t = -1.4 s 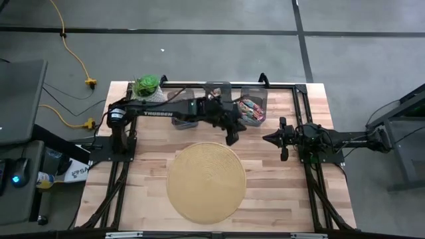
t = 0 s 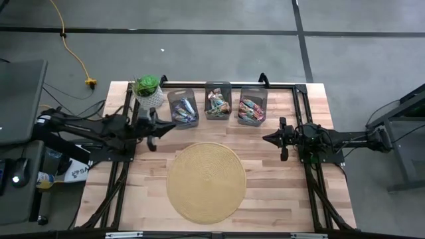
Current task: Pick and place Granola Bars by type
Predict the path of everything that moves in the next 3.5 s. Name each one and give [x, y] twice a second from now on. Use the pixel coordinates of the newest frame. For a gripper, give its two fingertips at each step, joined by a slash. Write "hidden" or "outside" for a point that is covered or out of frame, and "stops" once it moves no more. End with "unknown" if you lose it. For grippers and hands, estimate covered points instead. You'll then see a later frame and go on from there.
robot's left gripper: [177, 123]/[177, 123] [162, 124]/[162, 124] [162, 139]/[162, 139] [165, 142]/[165, 142] [167, 145]/[167, 145] stops

